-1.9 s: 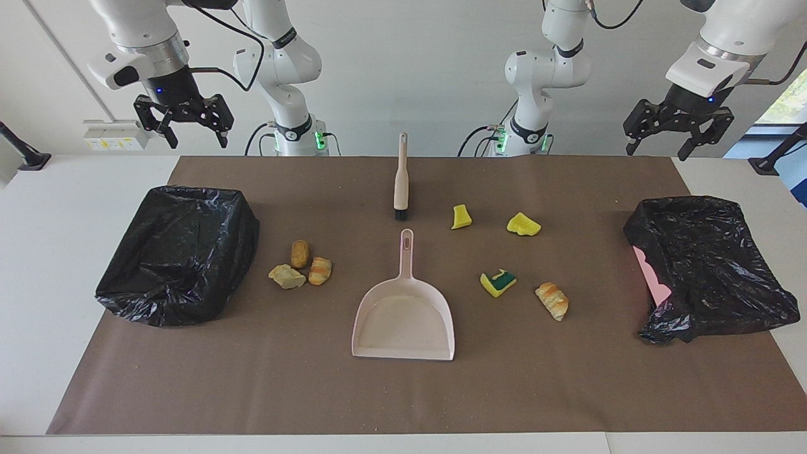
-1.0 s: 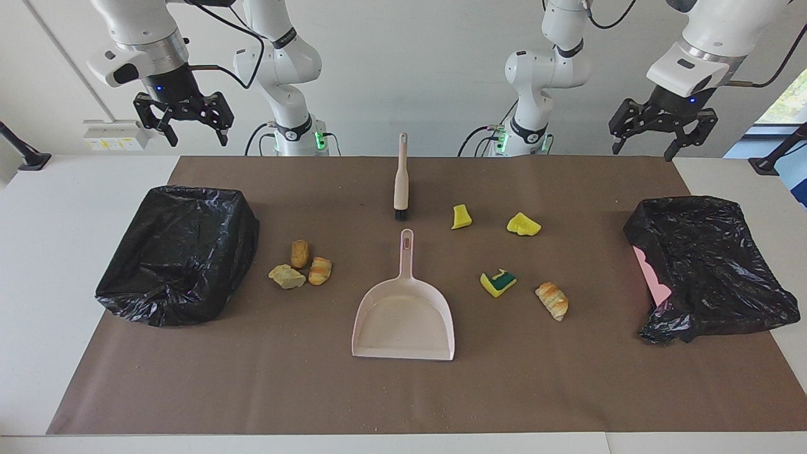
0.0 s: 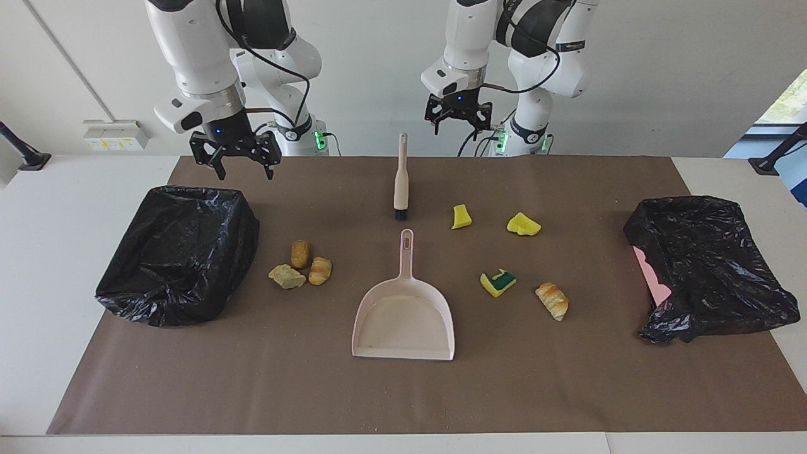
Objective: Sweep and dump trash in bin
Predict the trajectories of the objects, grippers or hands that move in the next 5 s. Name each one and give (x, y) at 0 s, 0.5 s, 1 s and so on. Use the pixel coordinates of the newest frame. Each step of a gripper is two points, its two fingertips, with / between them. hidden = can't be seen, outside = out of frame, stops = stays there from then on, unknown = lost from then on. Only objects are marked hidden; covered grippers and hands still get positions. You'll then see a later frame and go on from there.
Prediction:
pink dustpan: (403, 313) (403, 313) (403, 313) (403, 313) (403, 313) (403, 313) (404, 313) (405, 310) (407, 275) (404, 262) (407, 254)
beige hand brush: (401, 180) (401, 180) (401, 180) (401, 180) (401, 180) (425, 180) (452, 189) (509, 211) (608, 276) (611, 294) (558, 285)
striped croissant piece: (552, 300) (552, 300) (552, 300) (552, 300) (552, 300) (552, 300) (552, 300) (552, 300) (552, 300) (552, 300) (527, 279)
robot's left gripper: (420, 135)/(453, 139) (395, 149)/(425, 152) (392, 150)/(421, 153) (392, 152)/(417, 155) (401, 156)/(408, 157) (427, 150)/(436, 150) (487, 162)/(496, 163) (562, 195)/(572, 197) (615, 240)/(626, 243) (605, 264)/(615, 269) (568, 250)/(577, 256)
robot's right gripper: (241, 195)/(284, 194) (274, 229)/(315, 230) (290, 234)/(329, 235) (341, 245)/(379, 248) (378, 254)/(414, 257) (390, 260)/(425, 260) (400, 263)/(417, 263) (395, 261)/(407, 260) (367, 231)/(377, 225) (360, 224)/(368, 215) (360, 225)/(367, 216)

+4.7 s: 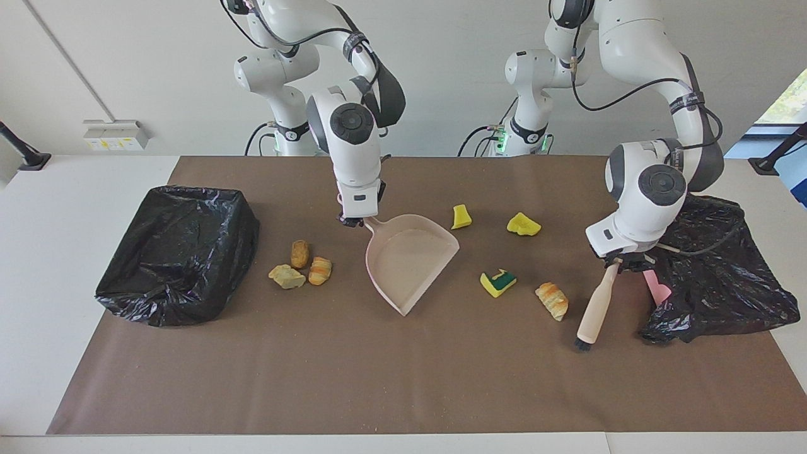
pink dustpan: (406, 256) (408, 253) (397, 249) (392, 248) (391, 248) (391, 248) (391, 248) (393, 246) stops
beige hand brush: (598, 305) (533, 272) (509, 250) (546, 226) (550, 214) (530, 216) (488, 234) (455, 227) (435, 222) (449, 210) (463, 196)
larger yellow sponge piece: (523, 224) (523, 224) (523, 224) (523, 224) (523, 224) (508, 228) (471, 235) (439, 232) (421, 230) stops
green and yellow sponge: (498, 282) (489, 278) (468, 263) (464, 260) (464, 260) (460, 264) (450, 277) (439, 281) (430, 274) stops
striped croissant piece: (552, 300) (512, 266) (490, 249) (487, 247) (487, 247) (481, 251) (466, 259) (440, 255) (432, 252) (440, 250) (448, 256)
robot's left gripper: (590, 261)/(600, 266) (554, 239)/(562, 245) (526, 216)/(534, 221) (548, 189)/(558, 191) (551, 169)/(560, 166) (506, 190)/(514, 188) (478, 203)/(486, 203) (449, 196)/(458, 197) (427, 188)/(435, 190) (444, 170)/(452, 170) (452, 155)/(460, 152)
robot's right gripper: (360, 224)/(368, 216) (359, 226)/(366, 217) (355, 233)/(359, 223) (345, 241)/(347, 232) (346, 240)/(348, 230) (346, 240)/(348, 230) (346, 240)/(348, 230) (349, 239)/(351, 230) stops

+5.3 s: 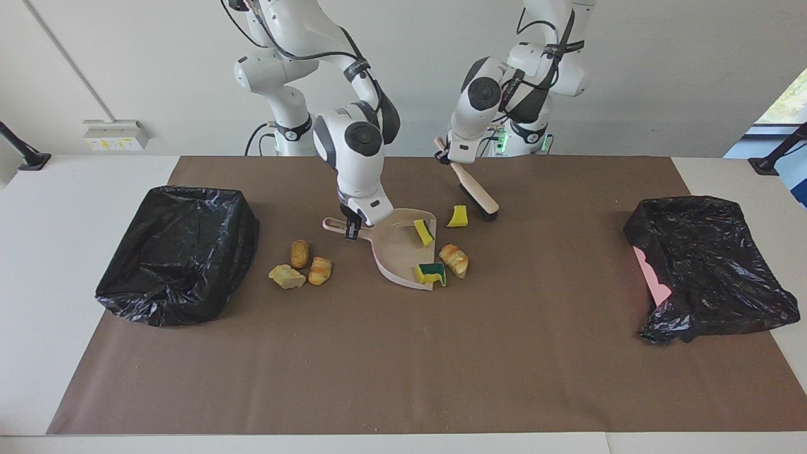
pink dustpan: (397, 245) (397, 245) (397, 245) (397, 245) (397, 245) (397, 245) (397, 245) (385, 247) (363, 250) (276, 229) (190, 216)
beige hand brush: (473, 187) (456, 210) (436, 218) (437, 223) (479, 241) (458, 241) (438, 226) (446, 212) (449, 193) (430, 166) (423, 167)
small yellow sponge piece: (458, 217) (442, 234) (421, 240) (406, 240) (406, 240) (402, 237) (397, 233) (386, 235) (365, 236) (281, 215) (199, 202)
larger yellow sponge piece: (422, 232) (422, 233) (408, 233) (395, 232) (396, 231) (393, 229) (388, 226) (377, 226) (356, 225) (273, 203) (192, 190)
green and yellow sponge: (430, 274) (430, 274) (424, 275) (419, 276) (419, 276) (411, 270) (402, 262) (389, 265) (362, 267) (267, 247) (179, 233)
striped croissant piece: (454, 260) (452, 262) (447, 267) (441, 272) (441, 272) (427, 266) (410, 257) (398, 260) (374, 263) (286, 245) (201, 232)
robot's left gripper: (446, 162)/(453, 158) (432, 189)/(439, 186) (413, 187)/(422, 187) (431, 181)/(439, 181) (470, 210)/(479, 211) (447, 210)/(456, 212) (434, 197)/(443, 199) (449, 178)/(458, 178) (428, 147)/(436, 146) (414, 140)/(422, 139) (413, 144)/(421, 143)
robot's right gripper: (353, 239)/(355, 229) (353, 239)/(355, 229) (353, 239)/(355, 229) (353, 239)/(355, 229) (353, 239)/(355, 229) (353, 239)/(355, 229) (353, 239)/(355, 229) (347, 241)/(349, 231) (280, 226)/(286, 216) (186, 204)/(194, 194) (104, 190)/(114, 181)

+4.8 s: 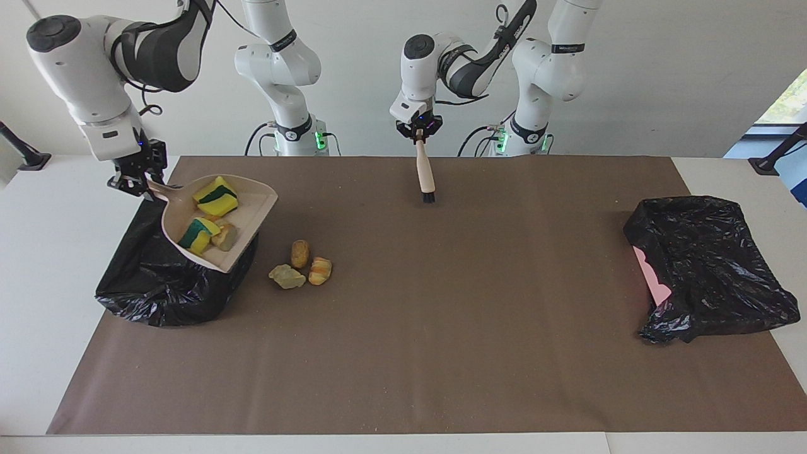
pink dustpan: (211, 217) (149, 213) (141, 216) (135, 217) (130, 219) (129, 209) (134, 184) (166, 182) (237, 202) (321, 224) (394, 268)
small yellow sponge piece: (219, 203) (158, 199) (160, 205) (165, 209) (167, 217) (184, 227) stops
larger yellow sponge piece: (212, 190) (151, 188) (155, 193) (162, 196) (163, 202) (184, 212) stops
green and yellow sponge: (199, 235) (139, 230) (149, 237) (168, 242) (187, 249) (180, 255) stops
striped croissant piece: (221, 233) (162, 231) (166, 235) (185, 232) (211, 227) (211, 227) (211, 227) (211, 227) hidden (211, 227) (211, 227)
robot's left gripper: (413, 143)/(421, 143) (413, 146)/(422, 146) (414, 159)/(443, 157) (468, 169)/(505, 173) (561, 138)/(606, 142) (617, 123)/(665, 126) (638, 119)/(686, 122) (637, 118)/(685, 122) (634, 116)/(681, 118) (633, 123)/(679, 123) (630, 129)/(675, 129)
robot's right gripper: (125, 194)/(134, 185) (79, 192)/(87, 183) (78, 201)/(83, 190) (76, 203)/(80, 191) (68, 197)/(73, 185) (71, 180)/(77, 169) (73, 141)/(82, 132) (144, 144)/(156, 138) (229, 160)/(242, 156) (336, 189)/(348, 187) (405, 227)/(418, 227)

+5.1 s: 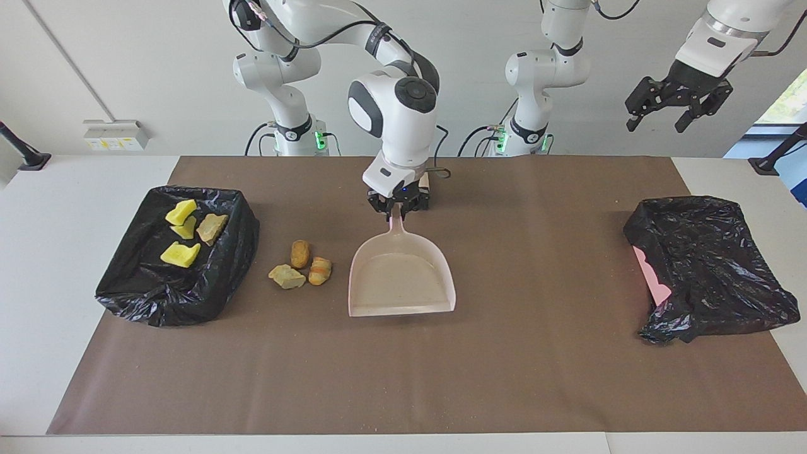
pink dustpan: (401, 272) (424, 292) (427, 299) (427, 299) (427, 299) (427, 299) (427, 299) (428, 299) (432, 300) (434, 280) (430, 263)
beige hand brush: (421, 172) hidden hidden (421, 172) (421, 172) (421, 172) (421, 172) (421, 172) (418, 172) (388, 171) (332, 198)
robot's left gripper: (629, 129)/(674, 129) (627, 128)/(672, 129) (623, 128)/(668, 129) (599, 141)/(646, 144) (517, 190)/(560, 195) (446, 211)/(483, 216) (419, 237)/(454, 241) (416, 246)/(445, 248) (428, 249)/(439, 250) (453, 227)/(464, 231) (467, 223)/(476, 230)
robot's right gripper: (410, 230)/(422, 230) (422, 248)/(434, 248) (418, 249)/(439, 249) (407, 202)/(443, 202) (405, 145)/(437, 143) (404, 136)/(433, 135) (403, 140)/(430, 139) (407, 141)/(426, 140) (413, 141)/(421, 141) (389, 136)/(398, 137) (331, 153)/(340, 154)

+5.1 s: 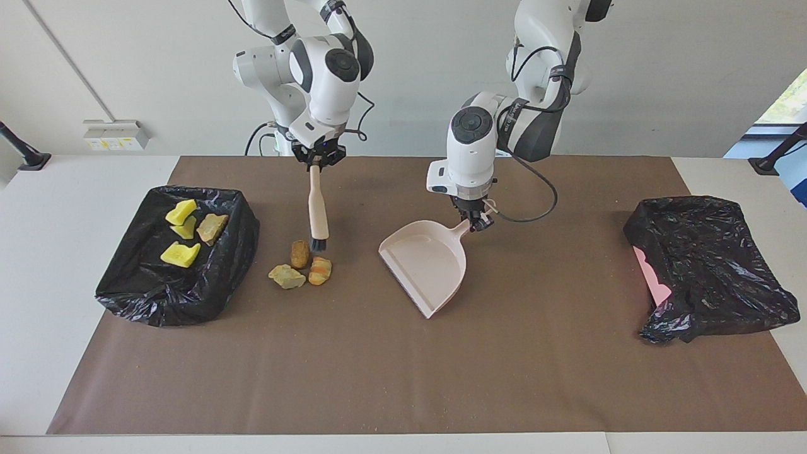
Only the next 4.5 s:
pink dustpan: (429, 260) (422, 254) (418, 242) (415, 232) (415, 231) (415, 228) (415, 228) (415, 225) (414, 221) (414, 219)
beige hand brush: (317, 207) (267, 249) (280, 260) (299, 266) (318, 260) (378, 228) (362, 223) (343, 223) (366, 215) (380, 208)
brown nugget: (299, 253) (299, 253) (303, 252) (307, 249) (324, 242) (370, 224) (368, 226) (368, 226) (386, 223) (394, 222)
small golden bread roll: (320, 270) (320, 270) (324, 269) (329, 267) (346, 258) (407, 233) (410, 231) (410, 229) (414, 223) (417, 221)
pale yellow food chunk: (286, 276) (286, 276) (297, 274) (310, 272) (331, 266) (401, 245) (406, 245) (405, 242) (412, 236) (416, 235)
robot's left gripper: (466, 222)/(474, 230) (462, 219)/(469, 227) (455, 214)/(461, 222) (454, 203)/(459, 211) stops
robot's right gripper: (315, 164)/(325, 165) (258, 206)/(268, 206) (256, 230)/(265, 229) (286, 229)/(295, 228) (339, 214)/(347, 211) (374, 195)/(382, 191) (338, 182)/(347, 180) (335, 180)/(344, 179) (368, 172)/(376, 170) (366, 169)/(374, 167)

